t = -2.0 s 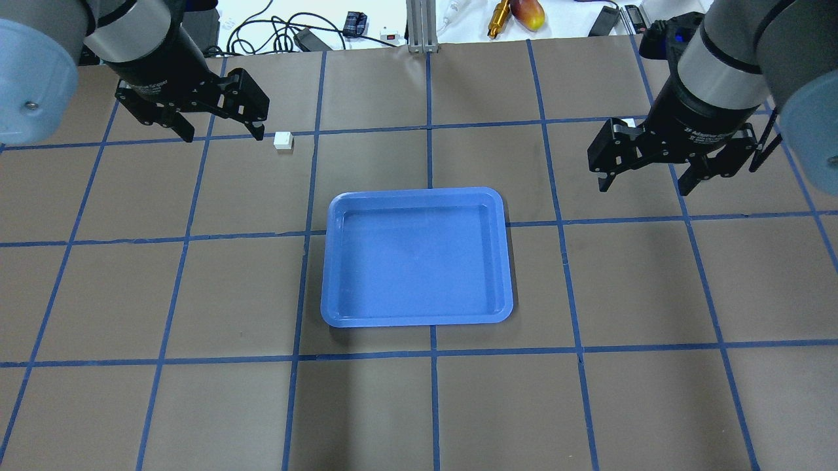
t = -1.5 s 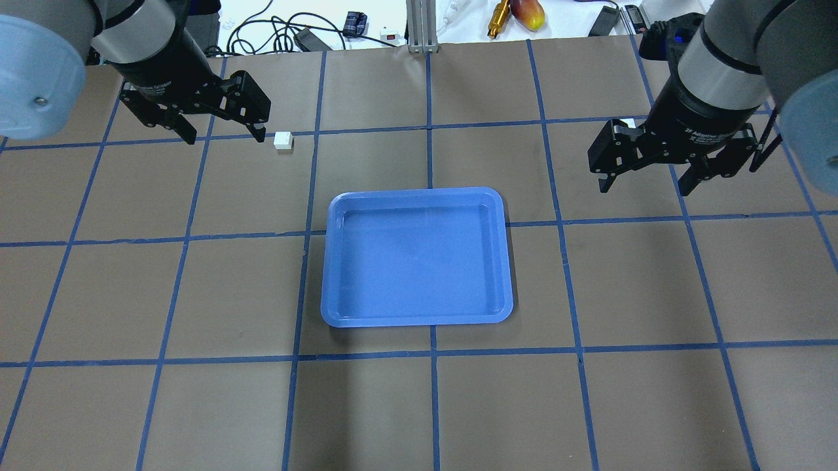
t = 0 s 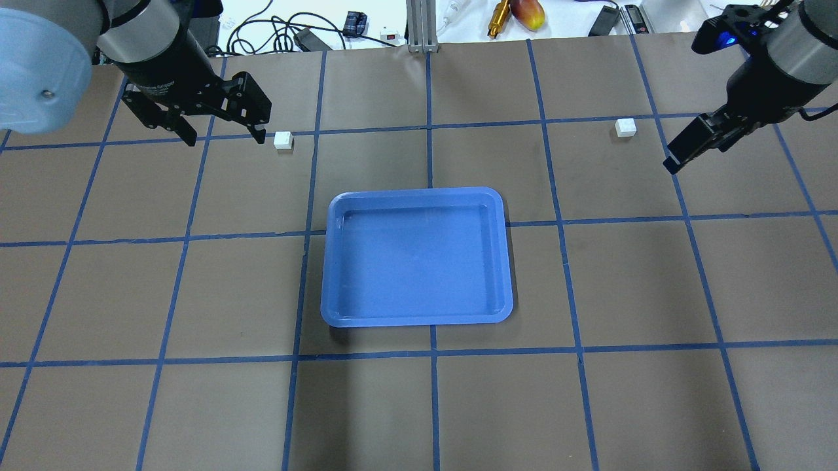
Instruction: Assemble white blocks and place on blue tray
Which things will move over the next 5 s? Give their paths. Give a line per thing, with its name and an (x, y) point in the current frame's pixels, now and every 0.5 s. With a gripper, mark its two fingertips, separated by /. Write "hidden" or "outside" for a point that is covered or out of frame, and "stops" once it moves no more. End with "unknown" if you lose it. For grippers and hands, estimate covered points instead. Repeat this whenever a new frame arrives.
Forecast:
robot's left gripper: (198, 141)/(261, 139) (203, 132)/(263, 129) (224, 121)/(278, 118) (235, 112)/(287, 109) (237, 112)/(288, 109) (239, 114)/(289, 113) (246, 106)/(291, 109) (259, 116)/(299, 121) (265, 127)/(304, 132) (273, 136)/(310, 139) (264, 138)/(300, 140)
robot's right gripper: (669, 169)/(714, 149) (661, 158)/(696, 142) (658, 158)/(682, 132) (665, 155)/(679, 125) (663, 159)/(669, 127) (664, 153)/(669, 121) (665, 152)/(670, 120) (664, 153)/(669, 122) (664, 152)/(669, 121) (659, 150)/(664, 118) (657, 146)/(658, 112)

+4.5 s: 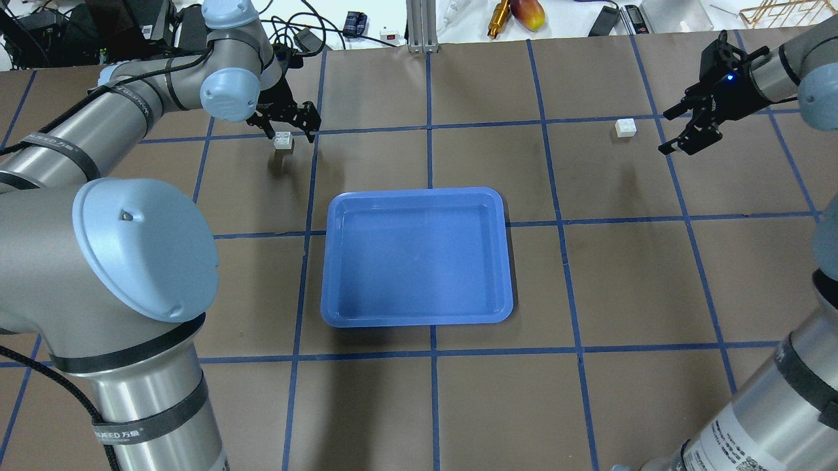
small white block: (283, 140) (283, 140) (281, 140) (284, 137) (307, 145) (347, 182) (394, 221) (409, 244) (411, 250) stops
small white block: (626, 127) (626, 127) (626, 127) (626, 127) (626, 127) (626, 127) (624, 125) (619, 113) (585, 102) (537, 114) (510, 158)
robot's left gripper: (273, 136)/(310, 139) (264, 137)/(300, 139) (271, 144)/(296, 145) (276, 142)/(290, 142) (301, 146)/(317, 146) (343, 189)/(360, 187) (391, 228)/(409, 226) (403, 249)/(420, 247) (403, 255)/(420, 254) (385, 247)/(427, 245) (381, 238)/(412, 235)
robot's right gripper: (660, 150)/(665, 118) (657, 147)/(658, 112) (650, 138)/(650, 103) (637, 133)/(635, 99) (632, 142)/(627, 109) (630, 144)/(626, 117) (627, 137)/(625, 124) (622, 122)/(621, 109) (585, 108)/(585, 95) (533, 126)/(532, 112) (509, 167)/(508, 152)

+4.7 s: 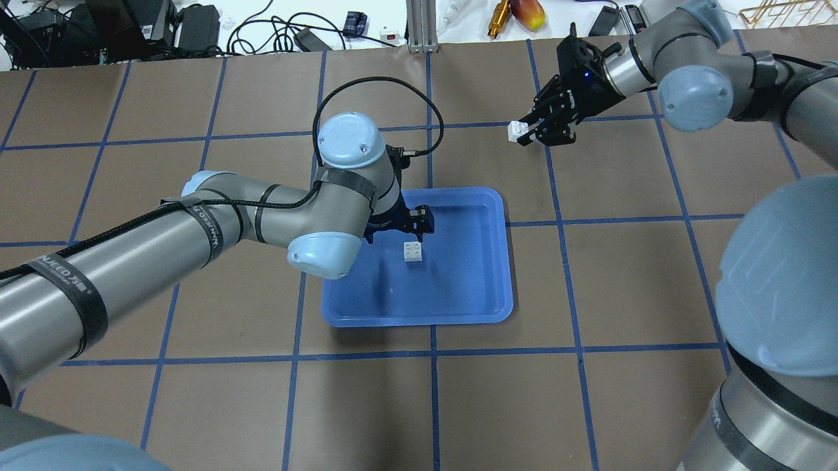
small white block: (519, 131) (502, 184) (478, 213) (458, 234) (447, 244) (440, 250) (437, 253) stops
robot's left gripper: (375, 239)/(420, 238) (381, 237)/(404, 234) (392, 247)/(392, 247) (397, 252)/(398, 252) stops
robot's right gripper: (518, 142)/(517, 128) (502, 194)/(502, 178) (479, 230)/(480, 213) (457, 244)/(458, 227) (447, 255)/(447, 239) (438, 261)/(438, 245) (437, 265)/(437, 248) (436, 265)/(436, 249) (431, 266)/(431, 250) (430, 267)/(430, 250) (430, 269)/(432, 239)

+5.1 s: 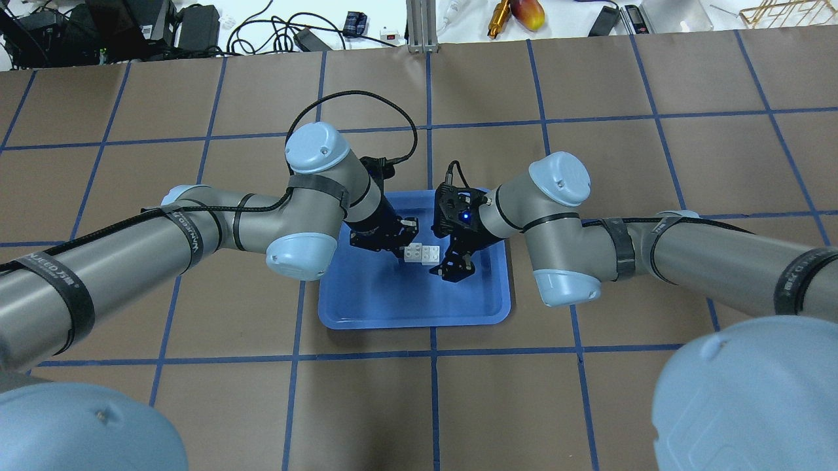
robot's left gripper: (401, 253)/(402, 253) (403, 253)/(403, 253) (403, 253)/(403, 253) (402, 256)/(402, 256) (399, 247)/(399, 247) (383, 208)/(383, 208) (351, 177)/(351, 177) (309, 155)/(309, 155) (240, 154)/(242, 154) (214, 165)/(237, 168) (189, 160)/(252, 168)
robot's right gripper: (431, 269)/(433, 233) (434, 259)/(439, 216) (459, 230)/(478, 193) (484, 186)/(517, 161) (508, 164)/(551, 154) (550, 181)/(599, 171) (579, 193)/(640, 190) (593, 188)/(662, 191) (602, 184)/(672, 185) (603, 176)/(674, 177) (605, 176)/(676, 177)

